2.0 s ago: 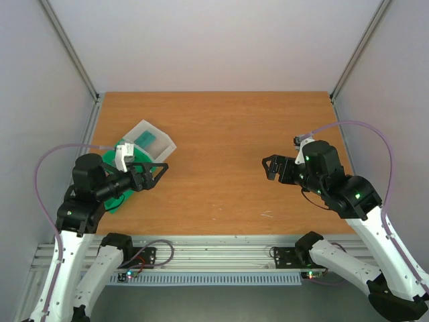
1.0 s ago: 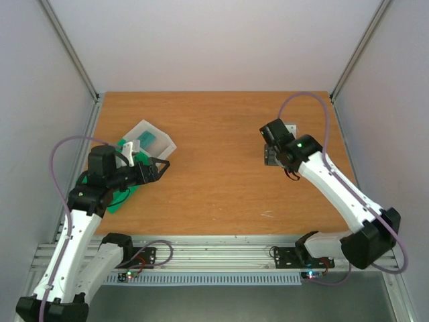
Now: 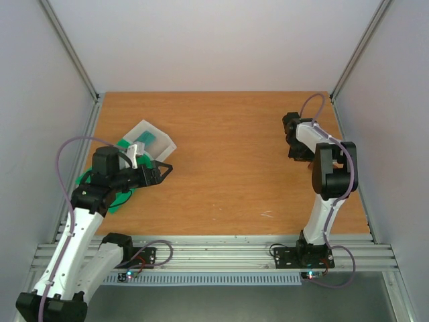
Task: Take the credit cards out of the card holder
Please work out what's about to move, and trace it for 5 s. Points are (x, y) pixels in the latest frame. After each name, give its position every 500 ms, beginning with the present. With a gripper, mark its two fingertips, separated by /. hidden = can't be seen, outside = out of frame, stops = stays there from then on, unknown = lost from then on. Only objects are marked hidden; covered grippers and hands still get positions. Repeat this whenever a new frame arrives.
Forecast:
brown leather card holder: (320, 165) hidden hidden hidden hidden (292, 162) hidden hidden (226, 195) (222, 191) (211, 183)
robot's left gripper: (154, 171)/(172, 168) (154, 171)/(172, 168) (155, 171)/(172, 168) (155, 171)/(173, 169) (155, 171)/(173, 169) (155, 171)/(172, 169) (152, 171)/(170, 168) (152, 172)/(170, 169) (160, 178)/(176, 174) (166, 183)/(181, 179) (167, 183)/(181, 179)
robot's right gripper: (306, 160)/(313, 161) (308, 164)/(314, 163) (311, 164)/(315, 163) (311, 165)/(314, 164) (308, 165)/(309, 165) (282, 157)/(283, 157) (240, 180)/(240, 180) (227, 206)/(232, 202) (233, 199)/(241, 197) (227, 192)/(237, 193) (215, 181)/(227, 181)

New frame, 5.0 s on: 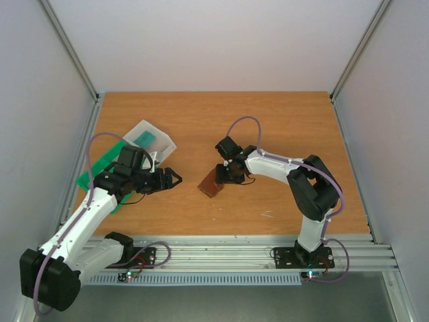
brown leather card holder: (211, 183) (210, 183) (209, 182) (208, 182) (212, 183) (212, 183) (213, 183) (214, 184) (216, 190) (213, 197) (213, 197)
robot's left gripper: (167, 184)/(181, 180) (174, 181)/(185, 176) (186, 185)/(195, 181) (195, 184)/(201, 181) (201, 192)/(206, 188) (194, 190)/(201, 186) (192, 192)/(198, 188) (191, 193)/(198, 189) (191, 193)/(198, 189) (194, 192)/(201, 188) (197, 192)/(201, 190)
robot's right gripper: (216, 181)/(227, 181) (212, 177)/(223, 177) (219, 180)/(229, 180) (216, 184)/(226, 183) (212, 182)/(220, 181) (211, 181)/(220, 180) (212, 181)/(220, 179) (215, 179)/(216, 179) (218, 184)/(219, 184) (214, 192)/(215, 192) (210, 192)/(211, 192)

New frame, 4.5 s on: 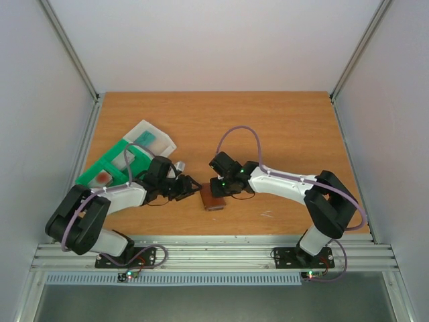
brown leather card holder: (212, 197) (213, 197) (213, 198) (213, 198) (210, 200) (211, 201) (217, 199) (222, 200) (224, 200) (228, 200) (229, 199)
robot's left gripper: (194, 192)/(201, 187) (197, 192)/(200, 190) (190, 196)/(200, 190) (184, 192)/(200, 186) (184, 194)/(199, 188) (185, 197)/(196, 193) (188, 200)/(197, 195) (196, 198)/(203, 194) (206, 195)/(212, 192) (213, 195)/(215, 193) (217, 191)/(217, 191)
robot's right gripper: (214, 192)/(215, 192) (210, 192)/(211, 192) (213, 188)/(214, 188) (219, 185)/(220, 185) (212, 185)/(212, 185) (228, 187)/(229, 187) (243, 194)/(244, 194) (249, 199)/(250, 199) stops

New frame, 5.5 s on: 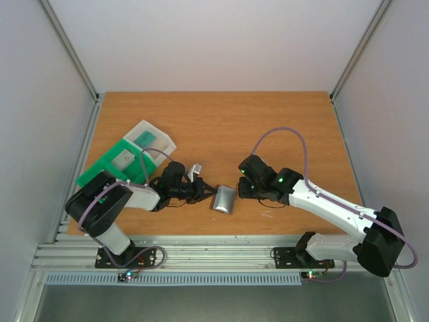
brown leather card holder: (224, 199) (229, 200) (248, 215) (257, 223) (257, 223) (256, 224) (241, 218) (206, 203) (208, 203) (212, 205) (217, 206)
robot's left gripper: (216, 192)/(217, 192) (211, 196)/(214, 194) (209, 194)/(215, 191) (210, 193)/(216, 190) (206, 192)/(214, 189) (202, 196)/(210, 193) (200, 198)/(208, 195) (191, 197)/(200, 194) (188, 199)/(198, 196) (193, 200)/(202, 197) (193, 201)/(203, 197)
robot's right gripper: (239, 189)/(248, 189) (231, 194)/(240, 194) (249, 204)/(251, 204) (257, 200)/(263, 201) (261, 212)/(275, 219) (252, 214)/(264, 222) (249, 213)/(250, 214) (214, 197)/(215, 197) (220, 201)/(222, 201) (230, 206)/(231, 206) (235, 207)/(236, 207)

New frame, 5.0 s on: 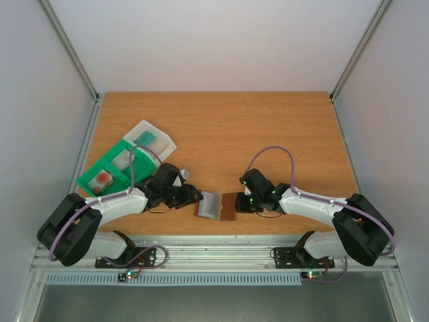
robot's left gripper: (193, 201)/(203, 197) (202, 199)/(204, 198) (206, 200)/(206, 200) (206, 200)/(206, 200) (205, 201)/(206, 201) (200, 203)/(203, 201) (191, 207)/(198, 204) (202, 205)/(203, 204) (202, 205)/(202, 205) (199, 205)/(202, 204) (202, 202)/(206, 201)
robot's right gripper: (235, 207)/(236, 207) (235, 207)/(237, 207) (229, 201)/(239, 201) (211, 203)/(220, 203) (214, 207)/(222, 207) (217, 211)/(222, 212) (217, 209)/(221, 209) (218, 210)/(221, 210) (222, 210)/(223, 210) (220, 211)/(223, 211) (219, 210)/(222, 211)

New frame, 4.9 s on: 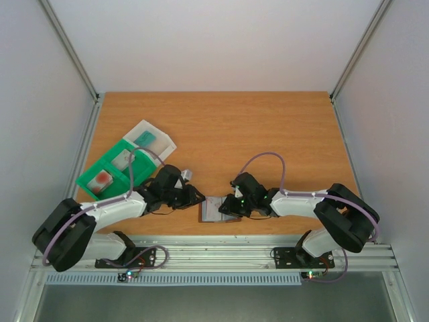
white patterned credit card: (214, 209) (216, 208) (217, 208) (217, 207) (219, 206) (223, 206) (229, 206) (233, 202) (231, 192) (223, 178) (221, 175)
robot's left gripper: (200, 200)/(205, 199) (202, 206)/(204, 205) (203, 205)/(204, 205) (203, 205)/(204, 205) (205, 204)/(205, 204) (205, 203)/(206, 203) (207, 203)/(207, 203) (204, 201)/(210, 199) (205, 189)/(213, 186) (209, 186)/(213, 182) (212, 181)/(212, 181)
robot's right gripper: (219, 210)/(222, 211) (220, 209)/(222, 210) (222, 208)/(225, 209) (220, 209)/(222, 209) (224, 206)/(225, 206) (226, 205)/(227, 205) (232, 205)/(233, 205) (240, 203)/(240, 203) (236, 194)/(237, 194) (228, 179)/(228, 180) (226, 178)/(227, 178)

